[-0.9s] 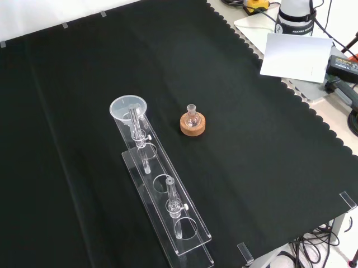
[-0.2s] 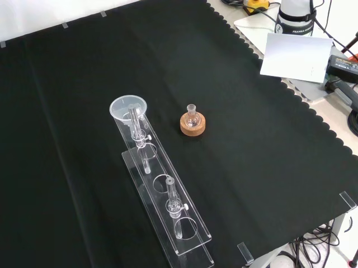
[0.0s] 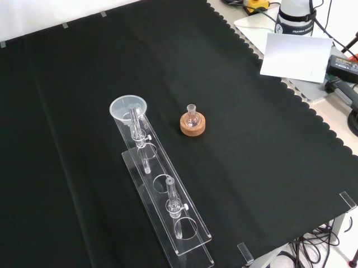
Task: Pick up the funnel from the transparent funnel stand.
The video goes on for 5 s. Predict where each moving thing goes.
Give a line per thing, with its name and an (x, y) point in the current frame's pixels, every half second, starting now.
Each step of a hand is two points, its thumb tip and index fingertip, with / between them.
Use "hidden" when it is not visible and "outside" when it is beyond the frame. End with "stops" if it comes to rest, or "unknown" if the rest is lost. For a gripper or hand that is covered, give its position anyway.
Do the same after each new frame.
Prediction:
white robot hand: outside outside outside (186, 39)/(136, 27) (188, 71)/(135, 62) (194, 79)/(136, 71) (188, 92)/(128, 86) (181, 106)/(120, 102) (173, 110)/(111, 104) (167, 109)/(105, 103) (164, 116)/(103, 112)

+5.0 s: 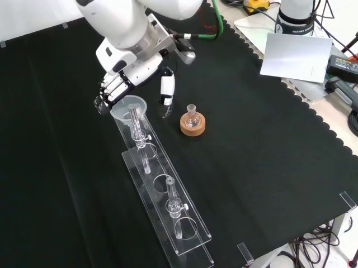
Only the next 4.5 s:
translucent plastic funnel: (129, 111) (129, 111) (129, 111) (130, 111) (129, 110) (129, 110) (129, 110) (132, 99) (136, 86) (140, 73)
white robot hand: (164, 116)/(103, 112) (160, 118)/(100, 115) (158, 119)/(99, 116) (161, 122)/(102, 120) (154, 120)/(98, 116) (150, 118)/(96, 114) (150, 117)/(97, 114) (151, 110)/(102, 104) (152, 101)/(107, 90) (154, 93)/(113, 76)

